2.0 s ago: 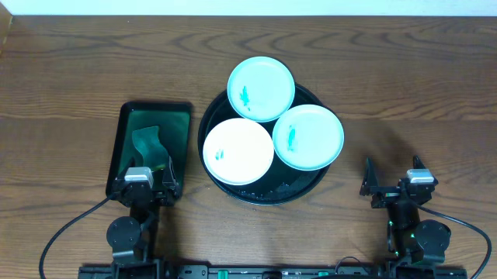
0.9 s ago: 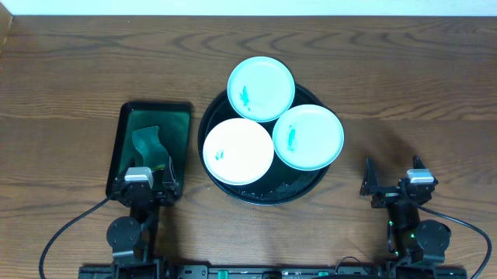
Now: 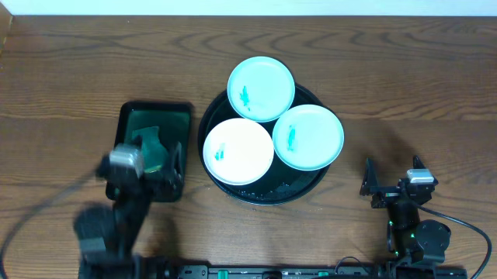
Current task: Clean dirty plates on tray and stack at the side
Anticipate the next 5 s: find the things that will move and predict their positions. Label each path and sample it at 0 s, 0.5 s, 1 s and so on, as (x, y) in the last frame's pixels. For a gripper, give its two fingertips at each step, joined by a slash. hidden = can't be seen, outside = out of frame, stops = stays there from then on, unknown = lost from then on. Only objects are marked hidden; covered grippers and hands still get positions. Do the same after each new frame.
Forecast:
green and yellow sponge: (151, 149) (151, 149) (151, 149) (151, 150) (144, 143) (135, 125) (153, 129) (216, 137) (235, 145) stops
robot's left gripper: (146, 130)/(183, 139) (138, 115)/(166, 106) (140, 144)/(163, 131) (150, 146)/(160, 140) (147, 134)/(149, 133) (145, 132)/(147, 130) (144, 117)/(146, 116) (233, 139)/(235, 139) (236, 146)/(250, 141) (221, 120)/(241, 115) (212, 126)/(236, 120)
robot's right gripper: (369, 159)/(412, 157) (369, 159)/(412, 157) (369, 159)/(412, 157) (369, 159)/(412, 157) (369, 159)/(412, 157) (369, 159)/(412, 157) (374, 155)/(419, 152) (359, 160)/(403, 147) (359, 157)/(401, 140) (347, 140)/(378, 120) (314, 96)/(330, 92)

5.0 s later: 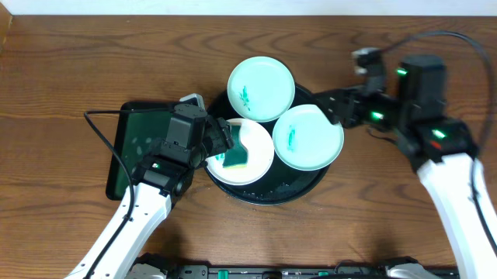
green and yellow sponge: (235, 146) (235, 146) (235, 146) (235, 146) (235, 146) (233, 147) (223, 140) (230, 143) (234, 144) (235, 145) (230, 147)
robot's left gripper: (212, 126)/(236, 120) (211, 127)/(236, 121) (211, 130)/(235, 124) (213, 134)/(236, 127) (226, 140)/(247, 133) (232, 144)/(242, 141) (216, 138)/(223, 136) (228, 143)/(250, 136) (229, 136)/(252, 131) (234, 142)/(253, 139) (230, 147)/(233, 146)
robot's right gripper: (314, 96)/(330, 92) (268, 114)/(282, 111) (255, 134)/(267, 127) (265, 133)/(265, 133) stops

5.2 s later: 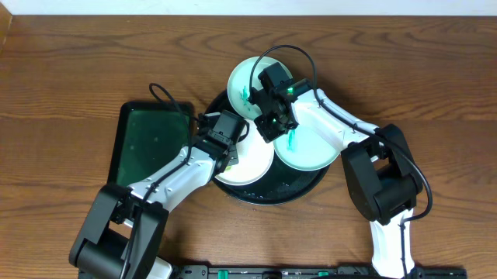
white plate: (239, 152) (237, 149) (237, 149) (236, 147) (236, 145) (235, 142) (234, 142) (236, 148) (238, 147) (241, 142) (241, 142)
mint green plate: (261, 89) (264, 88) (264, 88) (267, 88) (271, 88) stops
mint green plate: (308, 137) (307, 140) (307, 140) (306, 143) (305, 146) stops
green and yellow sponge: (226, 149) (227, 139) (237, 147) (233, 142) (230, 137) (222, 133) (216, 130) (217, 129) (170, 120) (150, 135) (148, 141)
robot's left gripper: (220, 148)/(223, 147) (236, 132)/(238, 132) (239, 146)/(241, 146) (212, 140)/(214, 140) (233, 130)/(235, 130) (226, 127)/(229, 127) (211, 124)/(213, 123) (220, 117)/(223, 117) (170, 122)/(173, 121) (142, 133)/(145, 132) (143, 138)/(145, 136)
robot's right gripper: (266, 133)/(266, 133) (266, 133)/(266, 133) (265, 133)/(265, 133) (265, 133)/(265, 133) (266, 133)/(266, 133) (266, 133)/(266, 133) (266, 133)/(266, 133) (265, 133)/(265, 133) (263, 126)/(263, 126) (265, 110)/(265, 110) (269, 122)/(286, 113)

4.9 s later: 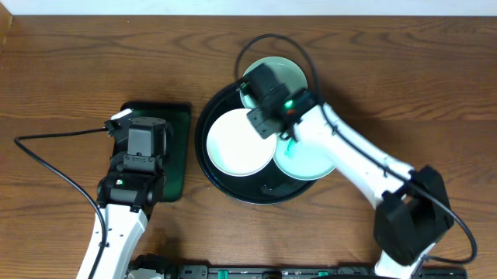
white plate: (241, 142) (241, 144) (241, 146) (242, 142) (245, 132) (246, 116) (251, 110) (278, 103) (349, 73) (371, 88) (366, 94)
robot's right gripper: (260, 120)/(276, 109) (267, 129)/(282, 123) (264, 133)/(272, 129) (267, 126)/(267, 126) (264, 105)/(264, 105) (257, 93)/(257, 93) (258, 85)/(258, 85) (292, 82)/(292, 82) (394, 76)/(394, 76) (402, 94)/(407, 97) (366, 78)/(388, 86)

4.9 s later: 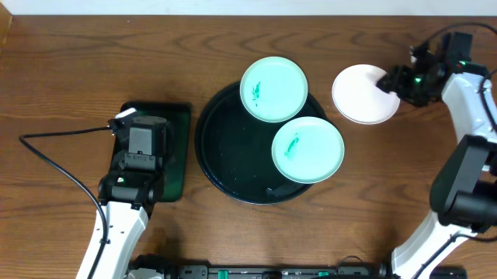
mint green plate: (273, 89) (273, 89) (273, 89) (260, 98) (238, 130) (239, 133) (239, 133) (239, 133) (236, 131) stops
green and yellow sponge: (151, 139) (151, 139) (151, 139) (153, 139) (192, 127) (235, 134) (232, 134) (236, 135) (227, 133) (221, 131) (229, 126)
robot's left gripper: (147, 136)/(150, 135) (147, 136)/(150, 135) (147, 136)/(150, 135) (155, 135)/(158, 134) (196, 122)/(199, 121) (241, 129)/(243, 129) (230, 127)/(242, 126) (243, 128)/(245, 128) (239, 131)/(241, 131) (207, 122)/(209, 122) (235, 117)/(237, 117)
robot's right gripper: (376, 82)/(396, 91) (296, 77)/(329, 75) (300, 87)/(305, 87) (290, 91)/(290, 91) (269, 117)/(269, 117) (269, 122)/(269, 122) (269, 122)/(269, 122) (269, 122)/(269, 122) (268, 122)/(268, 122) stops

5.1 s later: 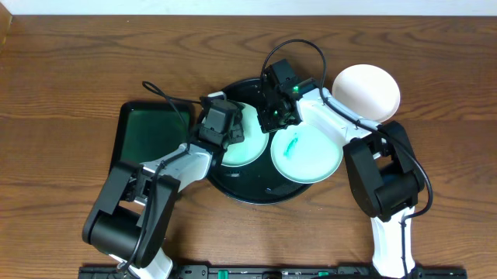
mint green plate: (235, 134) (235, 136) (242, 122) (249, 106) (254, 93) (272, 97) (356, 74) (379, 84) (366, 93) stops
green and yellow sponge: (231, 126) (211, 129) (177, 129) (159, 136) (153, 142) stops
robot's left gripper: (234, 118)/(236, 118) (202, 121)/(204, 120) (176, 111)/(179, 110) (144, 133)/(146, 132) stops
robot's right gripper: (266, 125)/(266, 125) (265, 125)/(265, 125) (270, 101)/(270, 101) (253, 80)/(253, 80) (258, 70)/(258, 70) (295, 71)/(295, 71) (406, 71)/(406, 71) (412, 87)/(413, 88) (380, 92)/(408, 105) (338, 122)/(370, 135) (327, 145)/(346, 153)

